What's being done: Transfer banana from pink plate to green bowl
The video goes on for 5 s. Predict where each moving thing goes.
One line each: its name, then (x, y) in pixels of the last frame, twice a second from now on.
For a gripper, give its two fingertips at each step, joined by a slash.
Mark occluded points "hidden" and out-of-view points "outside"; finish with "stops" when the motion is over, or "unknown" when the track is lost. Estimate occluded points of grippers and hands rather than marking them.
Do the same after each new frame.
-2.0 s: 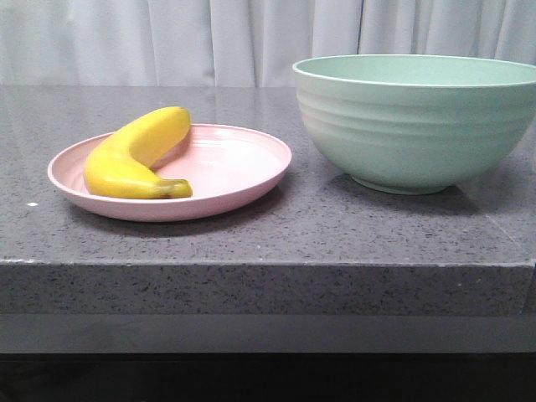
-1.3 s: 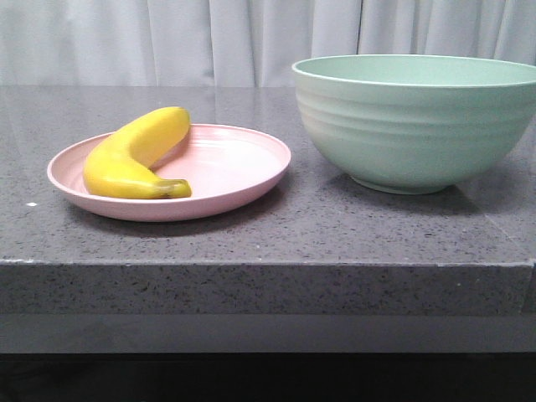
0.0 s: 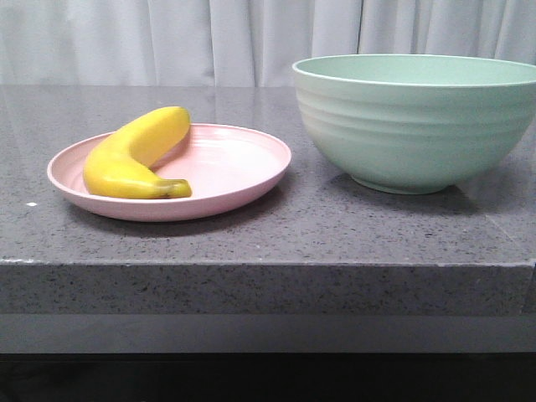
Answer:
yellow banana: (136, 154) (136, 154) (136, 154) (136, 154) (136, 154) (149, 134) (182, 84) (215, 34) (246, 7) stops
robot's left gripper: outside outside outside outside (76, 133)/(129, 135) (86, 162)/(133, 164) (111, 141)/(139, 141) outside outside stops

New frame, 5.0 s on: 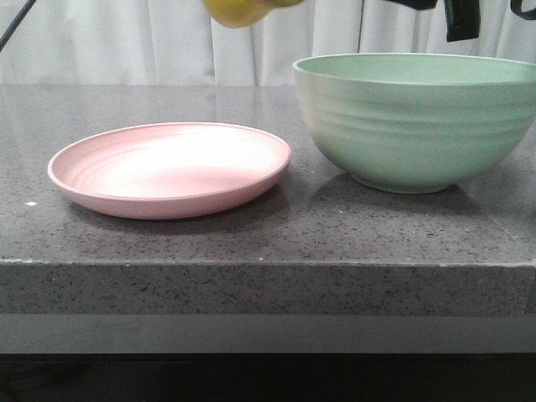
yellow banana: (246, 7) (285, 21) (389, 34) (378, 60) (367, 87) stops
robot's right gripper: outside outside outside (356, 14)/(383, 16) (352, 9)/(389, 12) outside outside outside outside outside outside

